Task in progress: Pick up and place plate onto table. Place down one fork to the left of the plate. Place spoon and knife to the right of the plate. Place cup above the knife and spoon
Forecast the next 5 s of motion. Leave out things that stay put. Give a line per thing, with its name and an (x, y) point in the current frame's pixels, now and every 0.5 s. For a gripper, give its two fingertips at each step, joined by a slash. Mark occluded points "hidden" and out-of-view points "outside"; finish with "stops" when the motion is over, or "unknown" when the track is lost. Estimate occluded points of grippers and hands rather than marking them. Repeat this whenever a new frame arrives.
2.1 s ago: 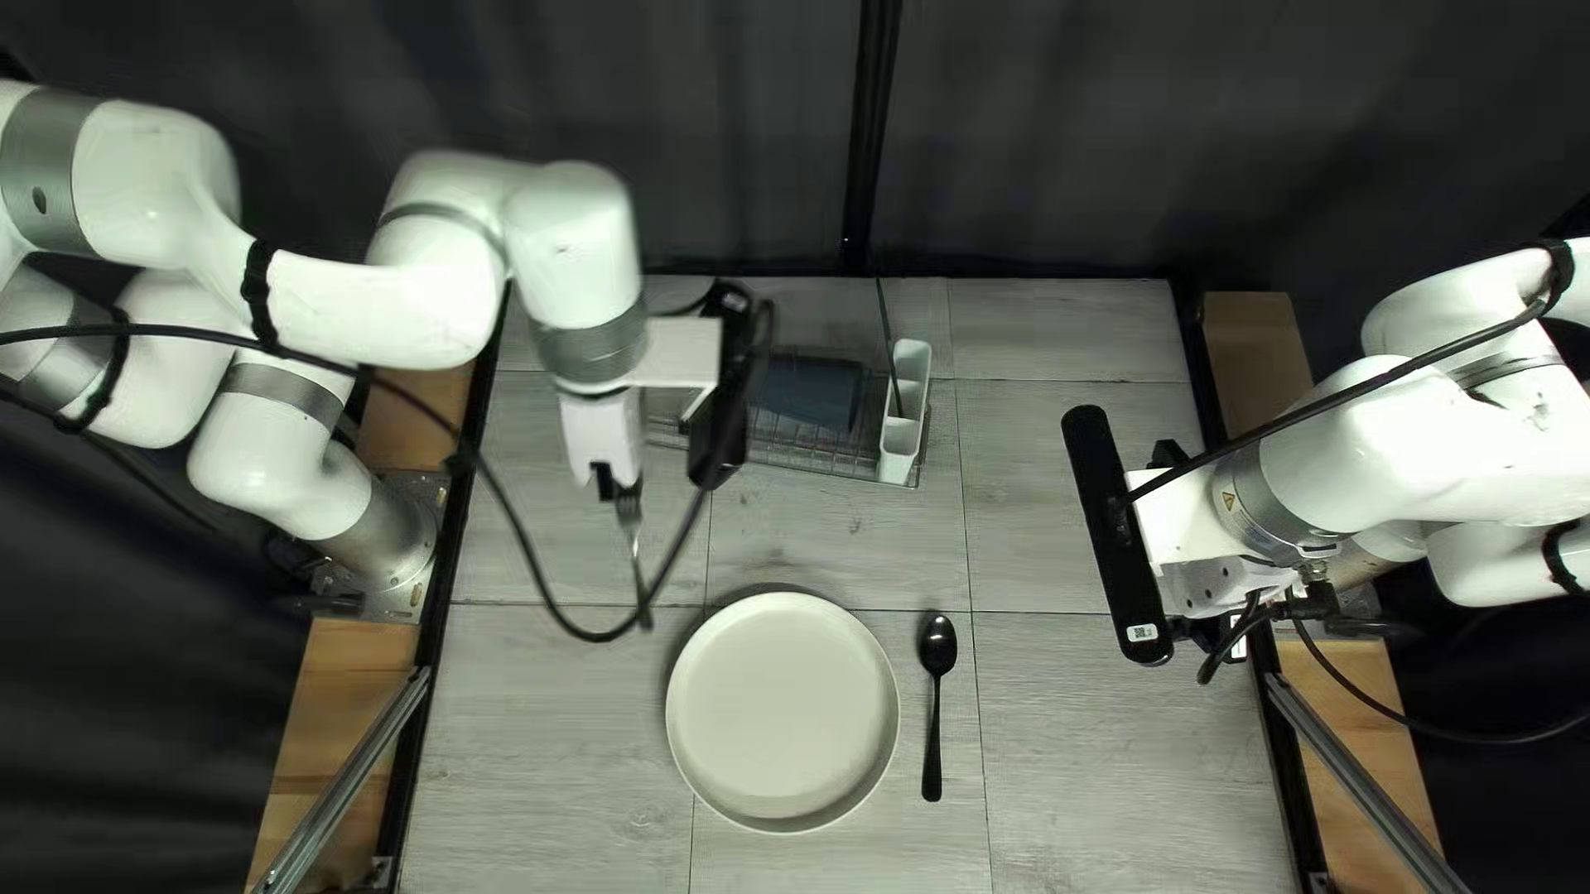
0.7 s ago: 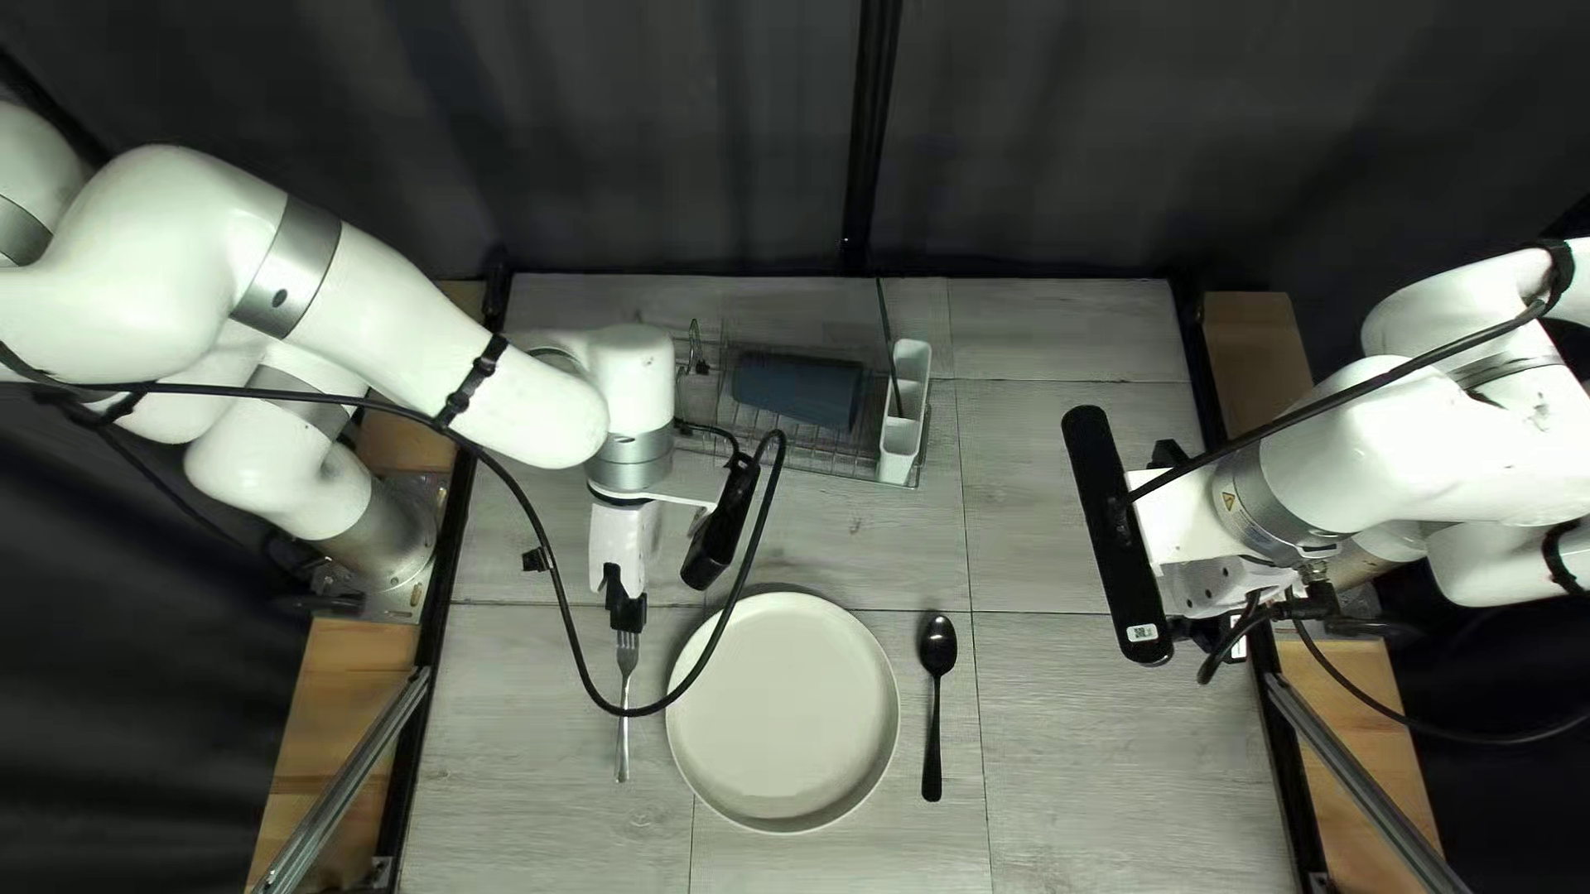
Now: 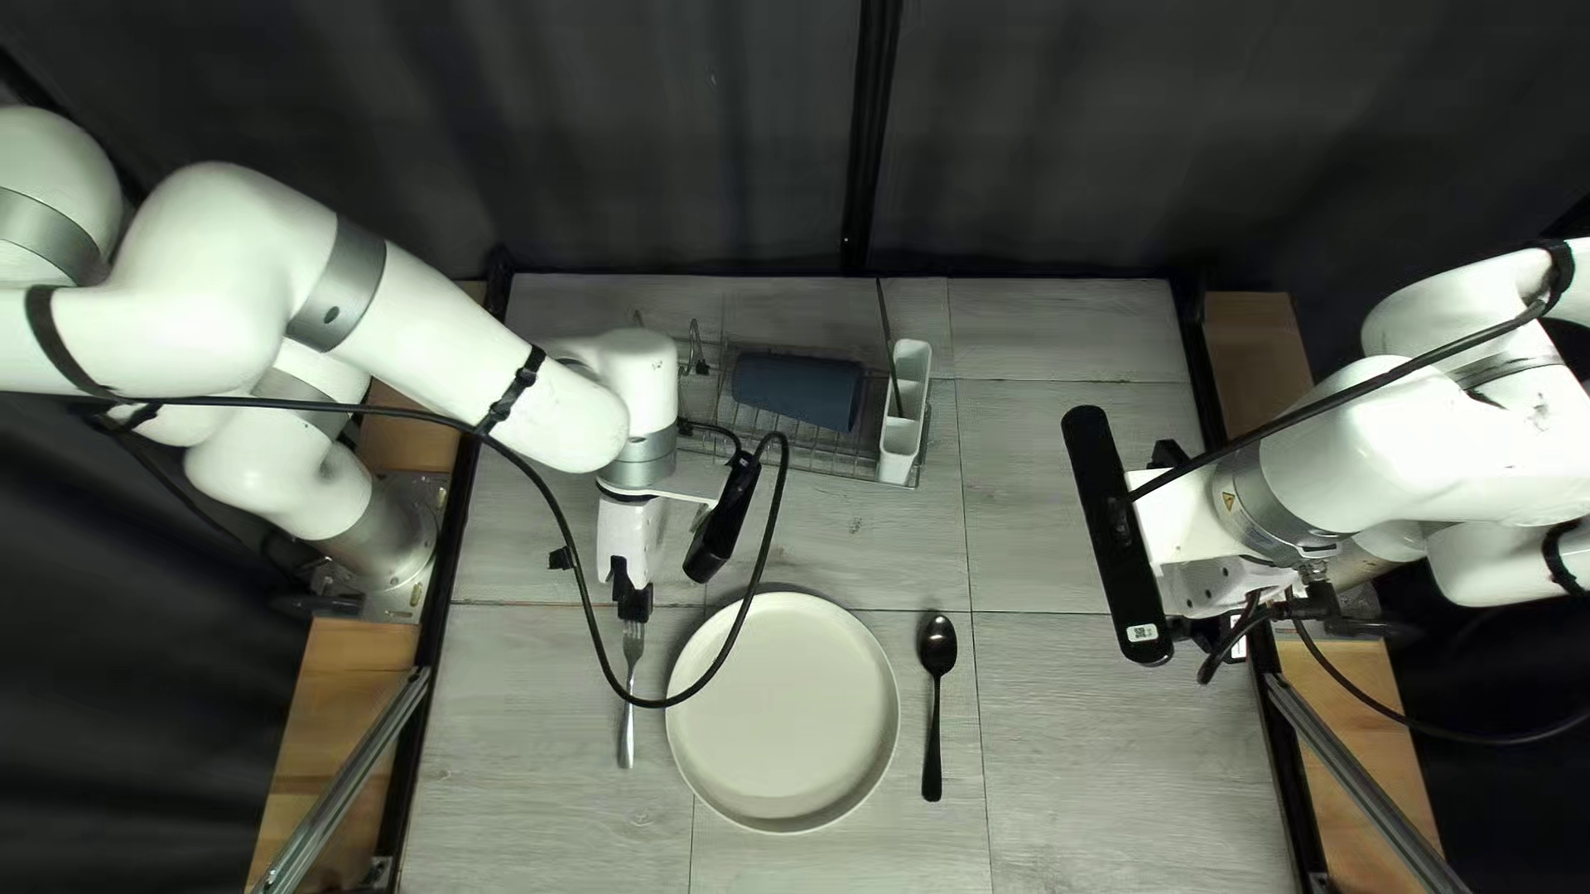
black knife: (892, 360) (892, 360) (892, 360) (892, 360) (892, 360) (892, 360) (892, 360) (892, 360) (903, 351) (915, 341) (965, 349)
robot's left gripper: (646, 584)/(627, 625) (648, 566)/(624, 624) (646, 476)/(633, 552) (575, 330)/(577, 419) (546, 308)/(552, 399) stops
robot's right gripper: (1170, 624)/(1138, 519) (1170, 624)/(1138, 519) (1170, 624)/(1138, 519) (1170, 624)/(1138, 519) (1170, 624)/(1138, 519) (1071, 450)/(1065, 362) (1002, 374)/(1005, 295) (902, 333)/(920, 267) (884, 324)/(884, 323) (885, 318)/(885, 318) (948, 260)/(948, 260)

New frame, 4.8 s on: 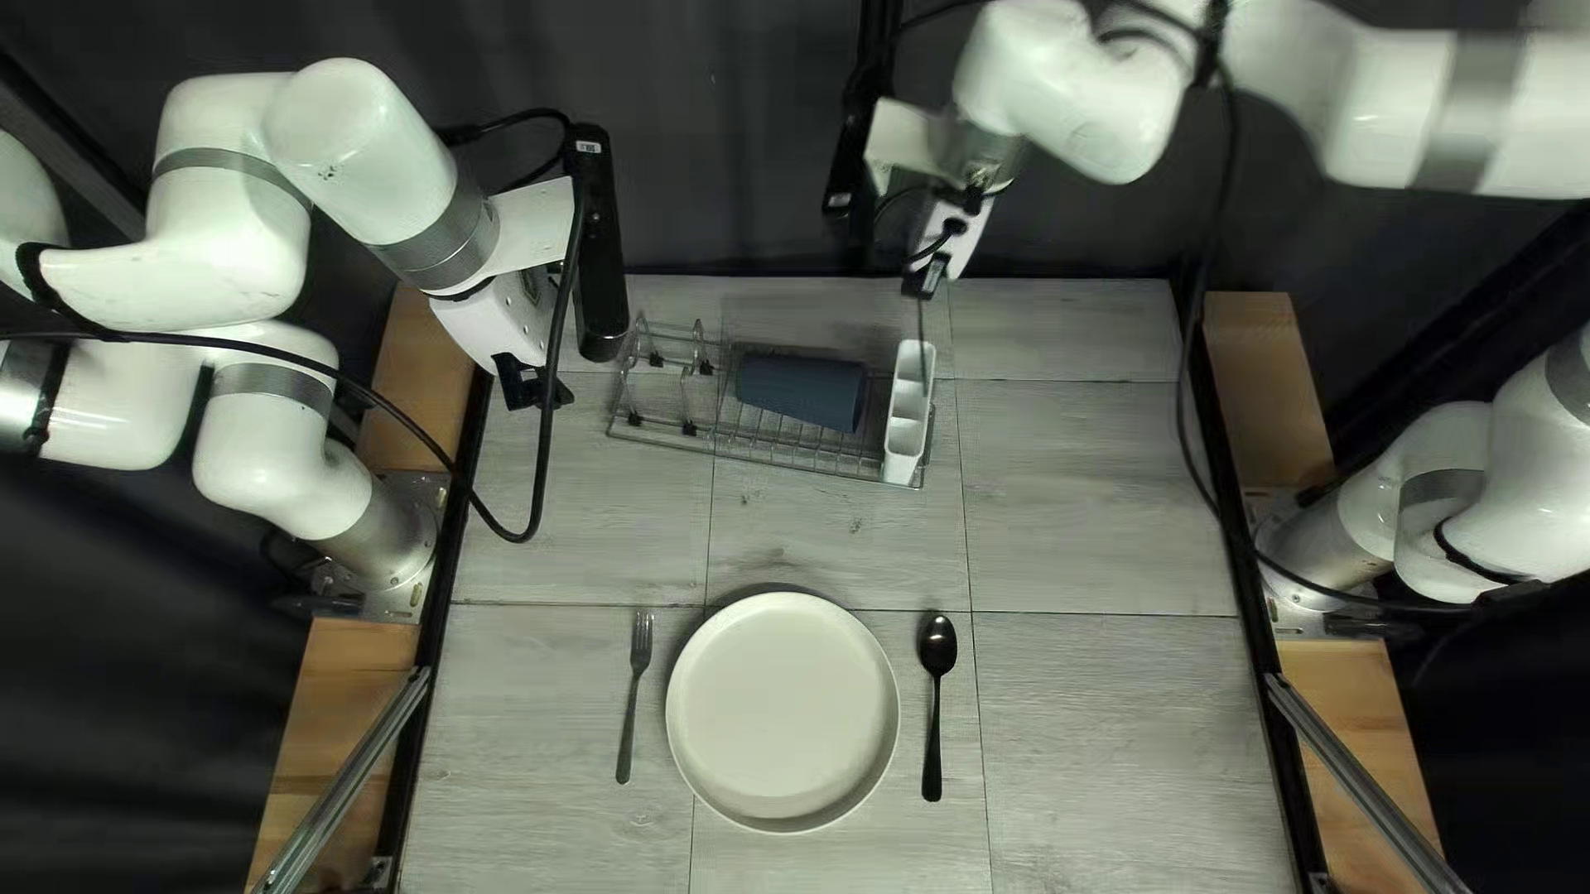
black knife: (922, 335) (1032, 369) (1059, 448) (1071, 520) (1066, 611) (1049, 686) (1019, 734) (1014, 731) (1011, 723) (1008, 709) (1006, 703)
robot's right gripper: (916, 280)/(916, 280) (1024, 301)/(1024, 301) (1072, 406)/(1072, 406) (1074, 479)/(1074, 479) (1067, 516)/(1067, 516) (1064, 615)/(1064, 615) (1037, 662)/(1037, 662) (1024, 657)/(1024, 657) (1020, 648)/(1020, 648) (987, 628)/(1041, 628) (980, 610)/(1070, 614)

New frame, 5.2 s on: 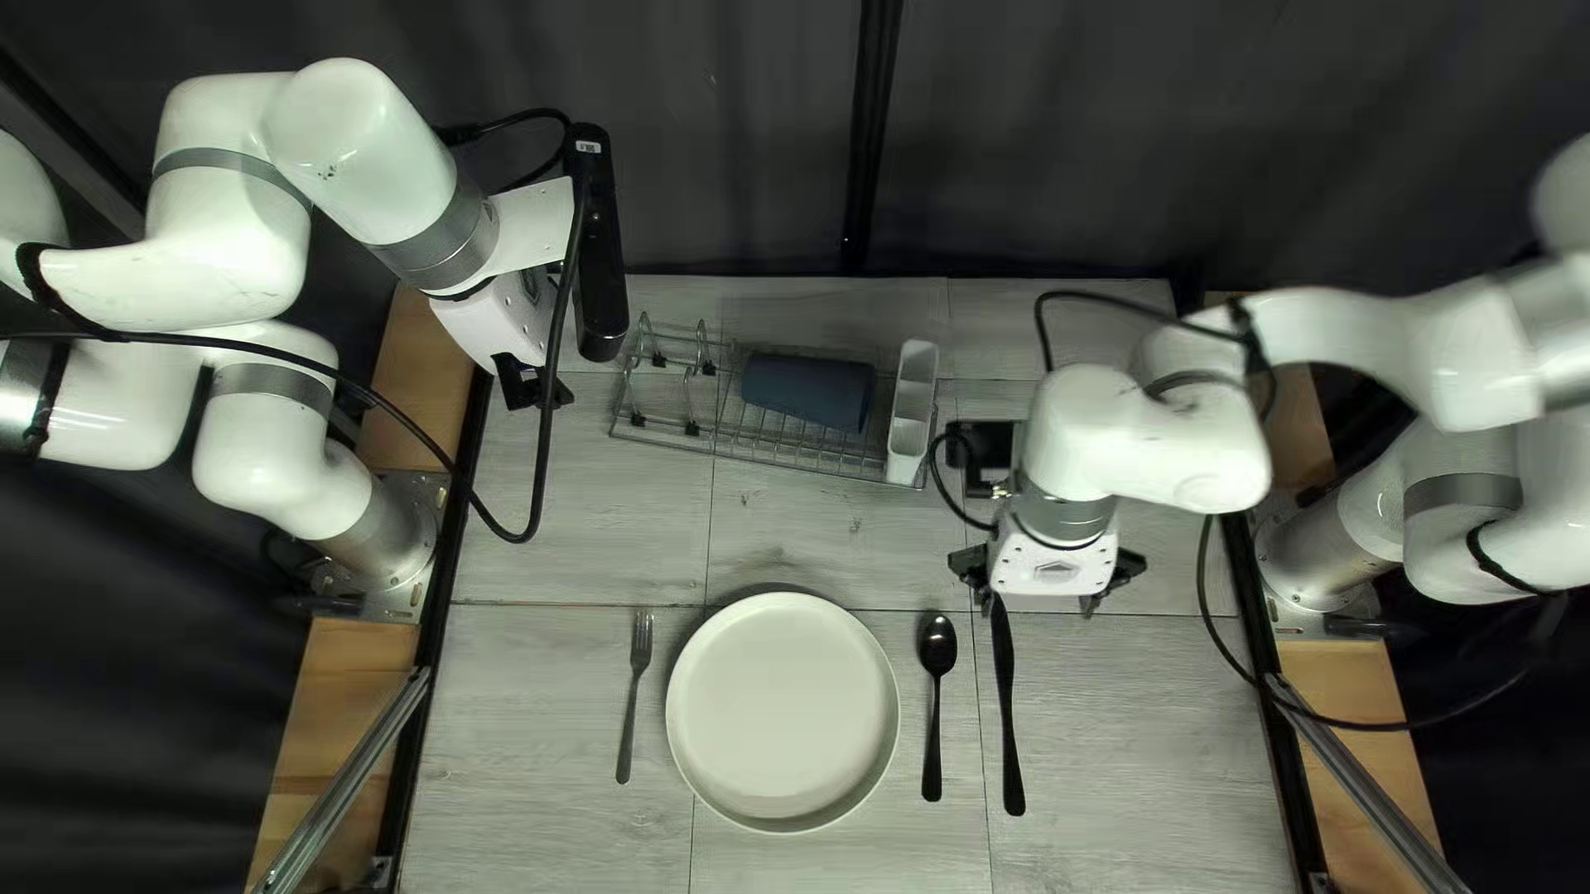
robot's left gripper: (546, 308)/(552, 399) (546, 308)/(552, 399) (546, 308)/(552, 399) (546, 308)/(552, 399) (546, 308)/(552, 399) (546, 308)/(552, 399) (653, 311)/(658, 397) (711, 309)/(711, 388) (782, 331)/(770, 406) (801, 350)/(785, 420) (810, 364)/(792, 431)
robot's right gripper: (988, 600)/(1082, 601) (998, 581)/(1097, 576) (1075, 558)/(1150, 495) (1189, 526)/(1225, 436) (1237, 481)/(1254, 388) stops

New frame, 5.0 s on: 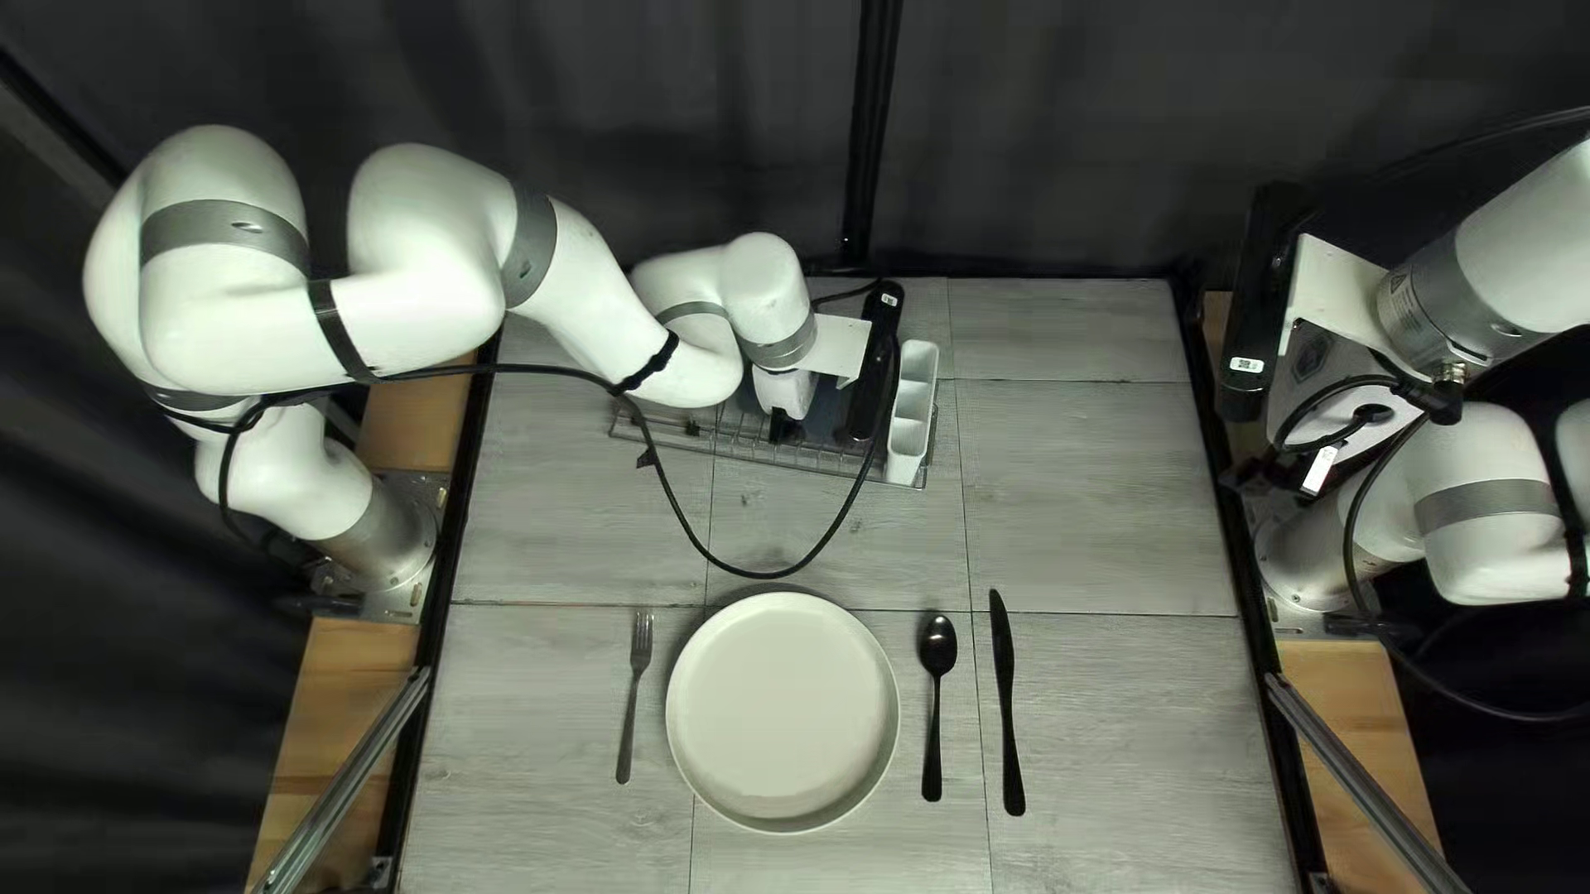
dark blue cup: (807, 395) (796, 441) (784, 486) (773, 532) (773, 640) (774, 683) (774, 702) (772, 725) (771, 748) (770, 758) (770, 760)
robot's left gripper: (809, 365)/(791, 433) (799, 402)/(799, 402) (792, 401)/(792, 401) (774, 525)/(774, 525) (766, 646)/(766, 646) (770, 687)/(770, 687) (779, 637)/(771, 718) (708, 497)/(699, 581) (579, 344)/(578, 434) stops
robot's right gripper: (1241, 477)/(1256, 384) (1241, 477)/(1256, 384) (1241, 477)/(1256, 384) (1241, 477)/(1256, 384) (1241, 477)/(1256, 384) (1241, 477)/(1256, 384) (1241, 477)/(1256, 384) (1241, 477)/(1256, 384) (1232, 483)/(1246, 389) (1063, 607)/(1058, 509) (982, 683)/(966, 587)

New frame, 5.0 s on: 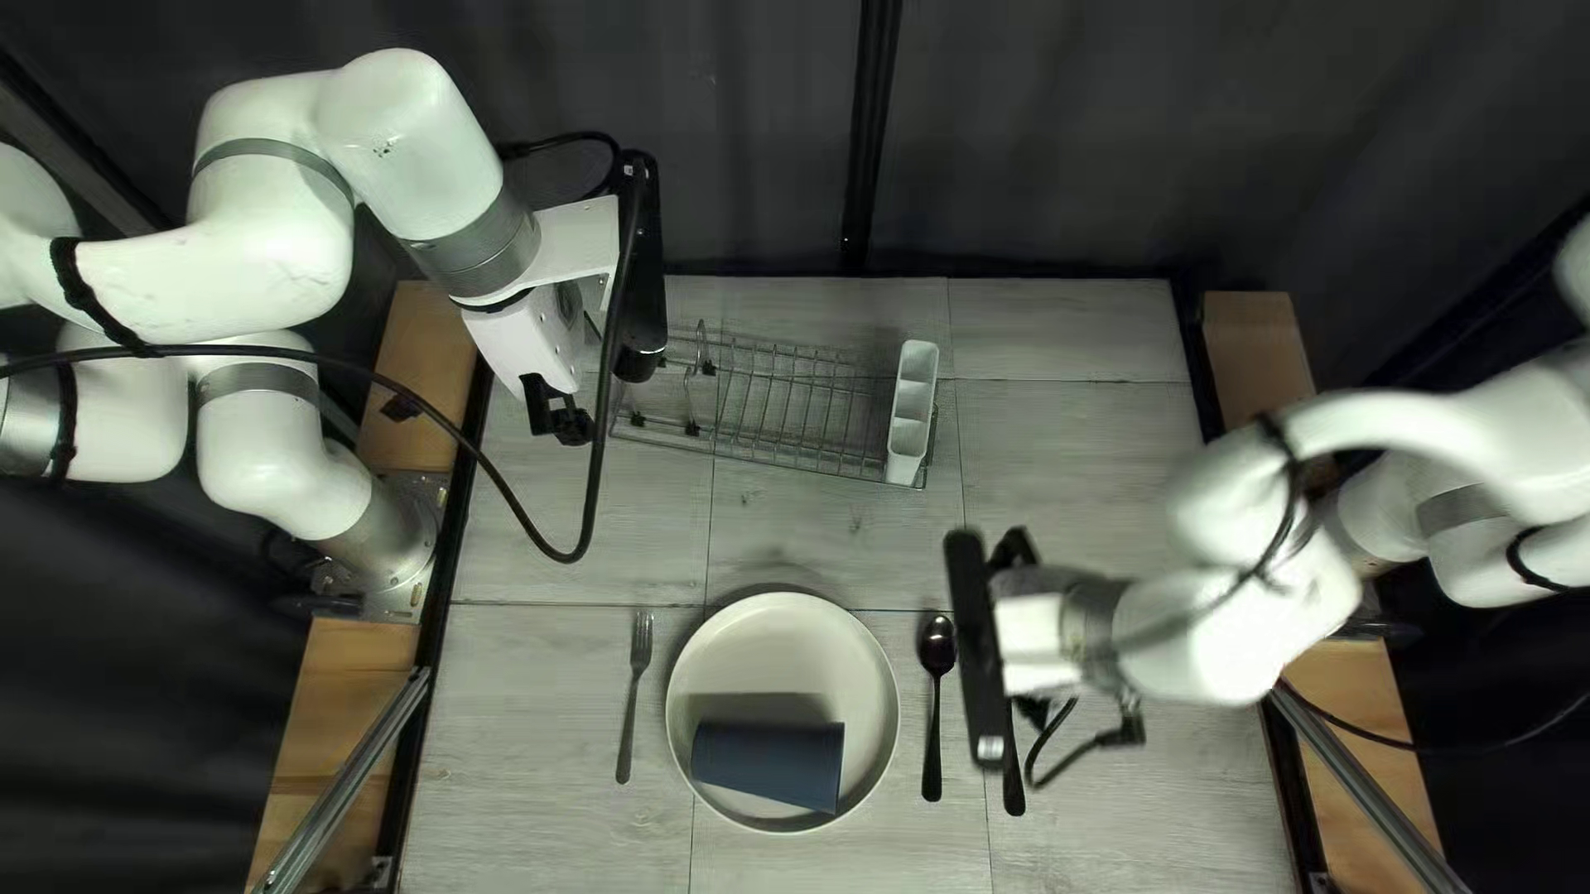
dark blue cup: (770, 762) (772, 737) (773, 712) (773, 703) (773, 705) (773, 707) (774, 705) (766, 692) (763, 684) (758, 666) (758, 665)
robot's right gripper: (995, 672)/(982, 575) (951, 722)/(928, 631) (888, 743)/(855, 663) (850, 709)/(815, 637) (801, 676)/(801, 676) (797, 671)/(797, 671) (808, 674)/(808, 674) (801, 657)/(801, 657) (799, 658)/(799, 658) (798, 640)/(798, 640) (798, 639)/(798, 639)

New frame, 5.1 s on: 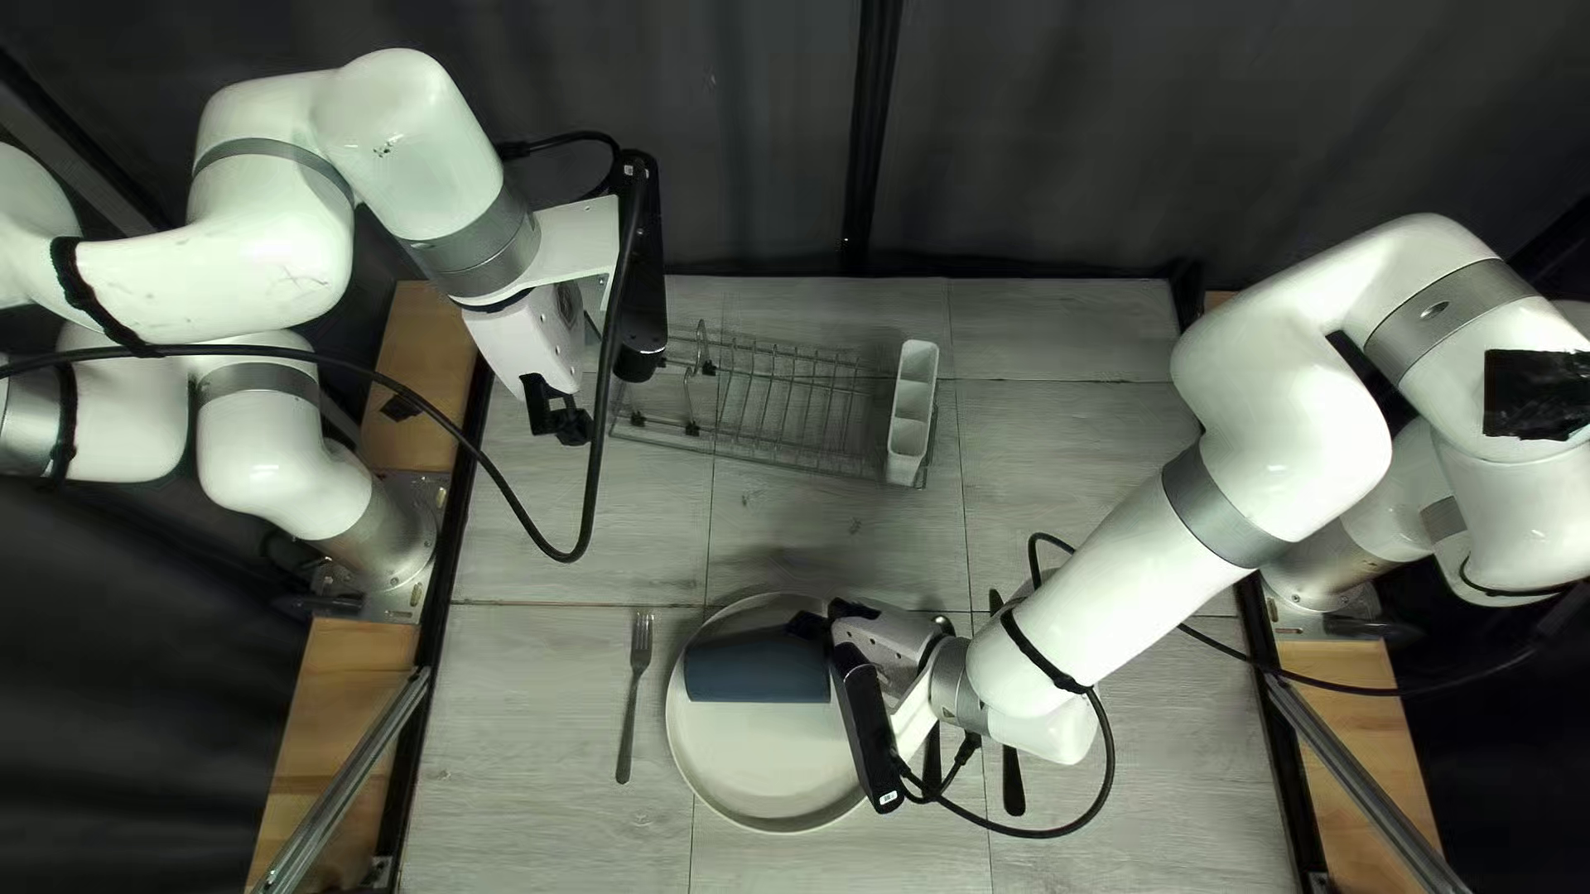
dark blue cup: (758, 665) (774, 675) (845, 631) (886, 604) (917, 584) (950, 573) (983, 561) (1004, 546) (1006, 526) (1001, 520) (995, 516)
robot's right gripper: (798, 639)/(798, 639) (814, 640)/(814, 640) (893, 609)/(893, 609) (926, 593)/(926, 593) (977, 552)/(977, 552) (984, 540)/(984, 540) (1002, 519)/(1002, 519) (1022, 510)/(1022, 510) (1029, 493)/(1029, 493) (1022, 489)/(1022, 489) (1017, 484)/(1017, 484)

